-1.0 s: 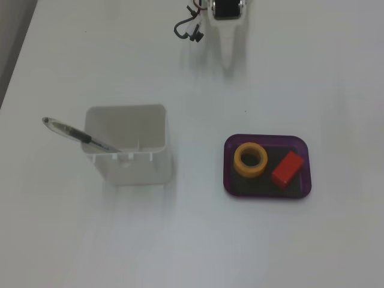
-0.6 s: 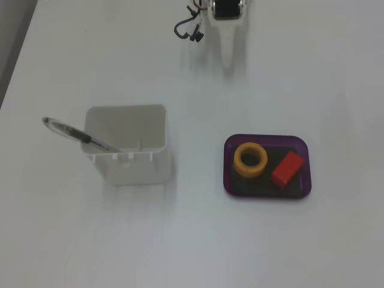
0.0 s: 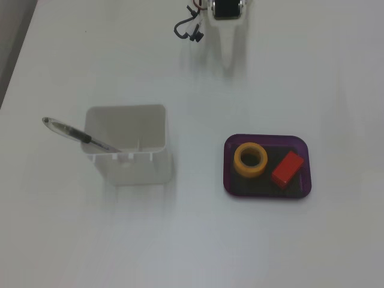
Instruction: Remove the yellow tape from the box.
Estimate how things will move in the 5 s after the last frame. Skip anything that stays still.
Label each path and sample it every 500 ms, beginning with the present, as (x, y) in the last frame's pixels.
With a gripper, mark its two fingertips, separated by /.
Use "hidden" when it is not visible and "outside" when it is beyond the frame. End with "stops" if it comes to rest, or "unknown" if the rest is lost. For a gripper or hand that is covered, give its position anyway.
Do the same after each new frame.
yellow tape roll: (250, 160) (250, 160) (250, 160) (250, 160) (250, 160) (250, 160) (250, 160) (250, 160) (251, 159) (250, 151) (238, 132)
gripper: (226, 64)/(226, 64) (229, 44)/(229, 44) (252, 83)/(253, 87) (262, 129)/(265, 137) (258, 139)/(261, 148) (253, 141)/(256, 150) (253, 142)/(256, 151) (251, 138)/(253, 147) (251, 144)/(252, 147) (250, 146)/(250, 146) (256, 104)/(256, 104)

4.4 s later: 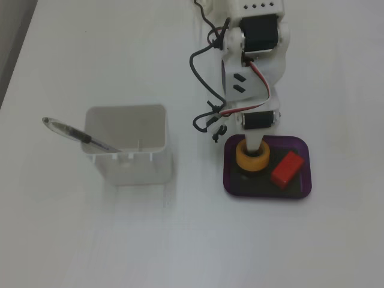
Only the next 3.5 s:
yellow tape roll: (253, 155) (240, 136) (228, 118) (218, 103) (214, 102) stops
gripper: (250, 145)/(250, 145) (255, 121)/(255, 121) (226, 79)/(226, 79) (217, 87)/(217, 90) (214, 63)/(215, 70) (216, 37)/(217, 36) (216, 58)/(212, 63) (216, 58)/(215, 58)

